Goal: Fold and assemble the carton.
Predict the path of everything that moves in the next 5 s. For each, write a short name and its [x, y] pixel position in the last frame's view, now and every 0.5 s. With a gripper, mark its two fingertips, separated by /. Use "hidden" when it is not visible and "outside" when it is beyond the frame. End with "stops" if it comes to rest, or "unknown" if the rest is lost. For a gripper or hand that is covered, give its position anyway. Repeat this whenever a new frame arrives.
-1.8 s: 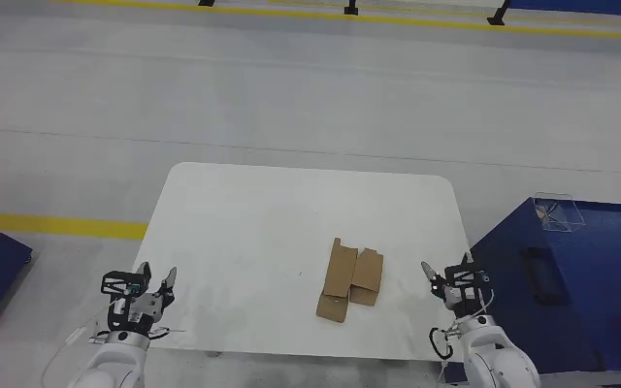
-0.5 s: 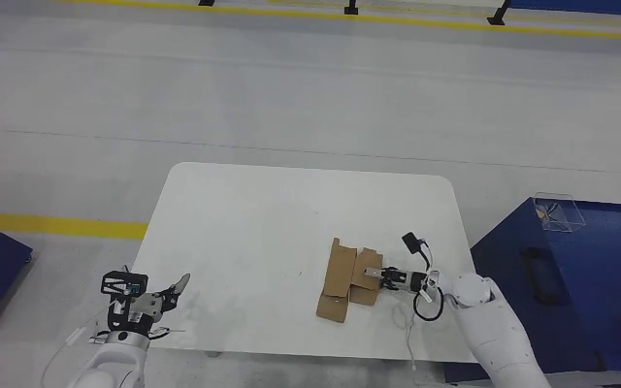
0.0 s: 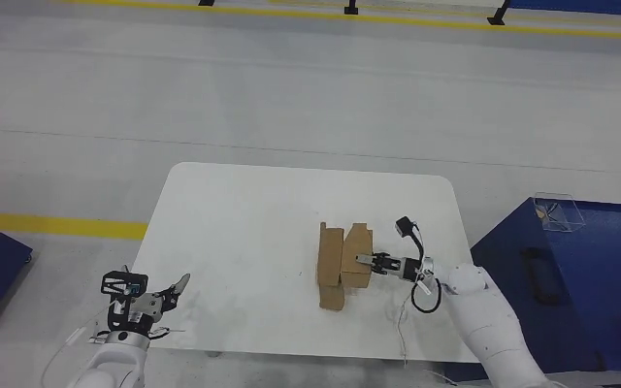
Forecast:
brown cardboard carton: [343, 262] [351, 219] [356, 212] [345, 227] [380, 240] [380, 238] [349, 227] [325, 226] [325, 233] [363, 208] [368, 191]
robot's right gripper: [355, 257]/[355, 257] [370, 223]/[370, 222] [380, 233]/[380, 232] [376, 235]/[376, 234] [413, 266]/[412, 267] [327, 220]/[327, 221] [361, 229]/[360, 230] [350, 247]/[350, 246] [341, 260]/[341, 259] [392, 222]/[393, 221] [375, 222]/[376, 221]

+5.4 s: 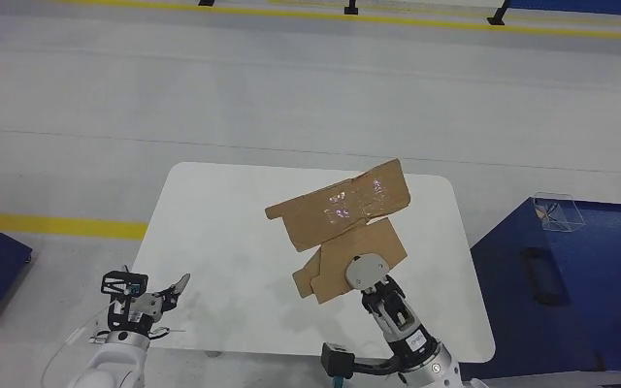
brown cardboard carton: [344, 229] [332, 236] [348, 267] [352, 264] [350, 246] [382, 243] [393, 263] [377, 252] [349, 246] [317, 270] [286, 300]
robot's left gripper: [128, 268]/[191, 276] [128, 268]/[191, 276] [128, 268]/[191, 276] [128, 268]/[191, 276] [128, 268]/[191, 276] [128, 268]/[191, 276] [128, 268]/[191, 276] [128, 268]/[191, 276] [128, 268]/[191, 276] [135, 267]/[195, 277] [206, 281]/[194, 280]
robot's right gripper: [354, 257]/[354, 257] [334, 272]/[335, 272] [390, 286]/[391, 284] [381, 281]/[381, 280] [369, 278]/[369, 277] [434, 247]/[433, 246] [439, 265]/[438, 266] [381, 247]/[380, 247] [383, 257]/[382, 257] [351, 264]/[351, 264] [309, 300]/[309, 300]

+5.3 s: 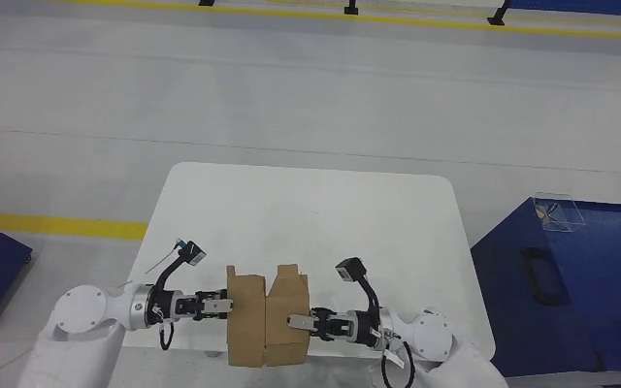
brown cardboard carton: [268, 318] [261, 321] [255, 309] [258, 260] [279, 267] [293, 272] [304, 274] [308, 290] [310, 300] stops
robot's left gripper: [236, 303]/[231, 305] [253, 323]/[251, 328] [252, 328]/[252, 328] [253, 260]/[252, 260] [271, 264]/[270, 264] [277, 269]/[276, 268] [233, 250]/[186, 238] [236, 247]/[185, 238] [285, 290]/[248, 269] [287, 288]/[248, 265] [278, 271]/[250, 263]
robot's right gripper: [287, 320]/[287, 320] [280, 323]/[280, 322] [286, 326]/[282, 318] [328, 313]/[332, 267] [312, 327]/[319, 273] [291, 307]/[293, 289] [309, 284]/[309, 283] [313, 330]/[313, 329] [325, 322]/[325, 321] stops

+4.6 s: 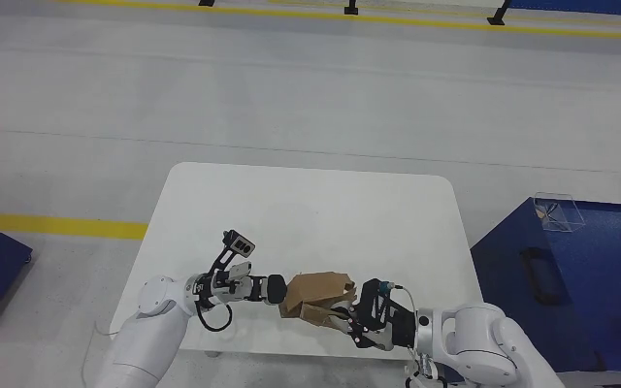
brown cardboard carton: [317, 298] [310, 299] [307, 294] [303, 292] [290, 290] [279, 292] [277, 290] [278, 267] [276, 248] stops
robot's left gripper: [287, 288]/[248, 265] [264, 264]/[248, 266] [235, 275]/[265, 293] [244, 280]/[278, 298] [265, 278]/[279, 285] [273, 282]/[274, 282] [272, 279]/[272, 279] [280, 269]/[280, 268] [288, 267]/[288, 266] stops
robot's right gripper: [327, 317]/[328, 316] [329, 315]/[329, 315] [337, 299]/[337, 298] [323, 296]/[323, 296] [310, 296]/[310, 296] [305, 293]/[306, 292] [312, 297]/[322, 252] [335, 241]/[360, 209] [330, 244]/[369, 212] [320, 261]/[357, 226] [308, 266]/[344, 231]

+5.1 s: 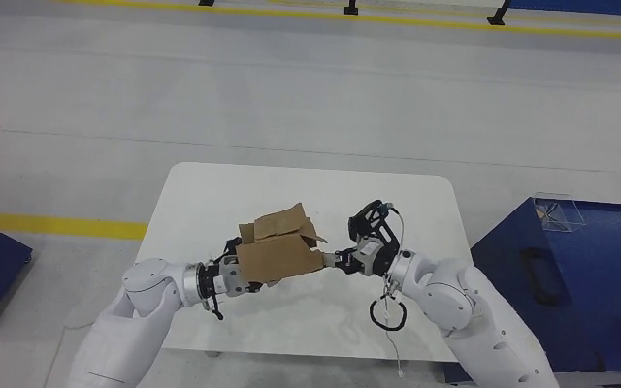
brown cardboard carton: [278, 246] [275, 241] [273, 244] [278, 256] [282, 268] [280, 267] [280, 268] [279, 268] [276, 259] [265, 244] [264, 243]
robot's left gripper: [287, 265]/[287, 265] [283, 257]/[283, 257] [281, 258]/[281, 257] [286, 275]/[286, 275] [290, 285]/[290, 285] [287, 279]/[287, 279] [287, 279]/[287, 279] [286, 280]/[286, 279] [290, 274]/[290, 274] [274, 248]/[274, 248] [278, 253]/[278, 253]
robot's right gripper: [313, 258]/[350, 225] [309, 264]/[346, 224] [310, 253]/[347, 217] [310, 247]/[349, 213] [308, 245]/[349, 211] [315, 250]/[353, 212] [301, 256]/[339, 219] [299, 255]/[336, 219] [296, 256]/[333, 219] [315, 239]/[352, 208] [305, 246]/[344, 214]

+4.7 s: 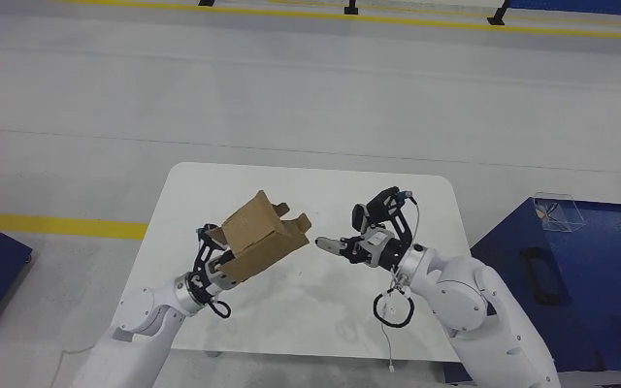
brown cardboard carton: [259, 238] [267, 246] [272, 257] [276, 257] [273, 256] [270, 254] [267, 255] [266, 256] [268, 257] [271, 259] [272, 261]
robot's left gripper: [271, 245]/[271, 245] [280, 257]/[280, 257] [283, 263]/[283, 262] [287, 263]/[286, 263] [285, 262]/[285, 262] [284, 261]/[283, 261] [281, 260]/[281, 260] [280, 260]/[280, 260] [281, 262]/[281, 262] [286, 265]/[286, 265] [287, 267]/[287, 267]
robot's right gripper: [316, 243]/[354, 212] [301, 250]/[340, 217] [300, 255]/[339, 218] [313, 217]/[366, 182] [302, 228]/[353, 185] [290, 240]/[340, 195] [281, 240]/[335, 198] [277, 244]/[331, 202] [315, 237]/[362, 212] [309, 255]/[341, 228] [302, 252]/[337, 222]

